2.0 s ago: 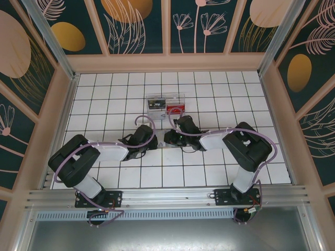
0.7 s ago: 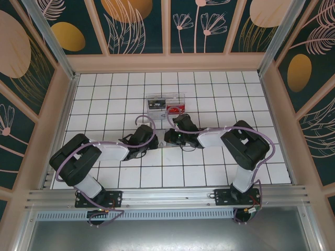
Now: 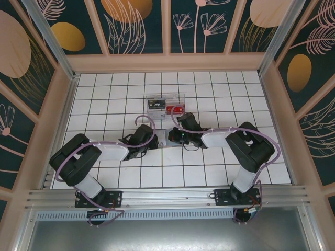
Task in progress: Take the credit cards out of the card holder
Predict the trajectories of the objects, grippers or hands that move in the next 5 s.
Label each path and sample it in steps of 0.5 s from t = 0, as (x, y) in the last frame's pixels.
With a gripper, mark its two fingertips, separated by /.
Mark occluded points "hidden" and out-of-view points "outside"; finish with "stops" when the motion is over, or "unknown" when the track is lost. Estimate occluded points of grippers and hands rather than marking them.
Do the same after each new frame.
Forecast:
white credit card: (162, 138) (162, 138) (162, 138) (163, 138) (165, 138) (167, 138) (169, 137) (173, 134) (175, 124) (168, 116) (163, 120)
robot's left gripper: (155, 140)/(156, 140) (156, 140)/(157, 140) (156, 140)/(157, 140) (156, 140)/(157, 140) (156, 140)/(156, 140) (156, 140)/(156, 140) (156, 140)/(156, 140) (156, 141)/(156, 140) (148, 133)/(159, 131) (130, 137)/(144, 133) (122, 142)/(135, 137)
robot's right gripper: (169, 137)/(169, 137) (166, 137)/(168, 137) (165, 138)/(167, 138) (165, 138)/(166, 138) (169, 137)/(169, 137) (170, 137)/(171, 137) (169, 137)/(170, 137) (178, 135)/(178, 135) (180, 123)/(180, 123) (172, 111)/(172, 111) (161, 114)/(161, 114)

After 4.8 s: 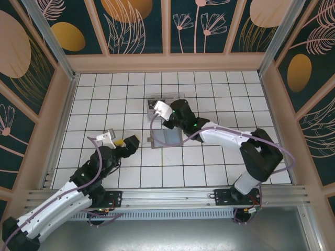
white credit card: (163, 120) hidden hidden hidden hidden hidden (157, 113) stops
robot's left gripper: (123, 140)/(136, 136) (120, 143)/(134, 138) (120, 144)/(133, 139) (119, 144)/(133, 139) (119, 144)/(133, 139) (119, 144)/(133, 139) (119, 144)/(133, 139) (119, 142)/(135, 137) (108, 128)/(126, 121) (86, 117)/(106, 111) (81, 117)/(99, 111)
robot's right gripper: (162, 111)/(162, 111) (158, 115)/(158, 115) (157, 116)/(157, 116) (159, 115)/(159, 115) (160, 115)/(160, 115) (160, 113)/(161, 109) (162, 108)/(170, 98) (185, 110)/(204, 103) (216, 111)/(235, 114) (227, 112)/(245, 117) (230, 113)/(248, 118)

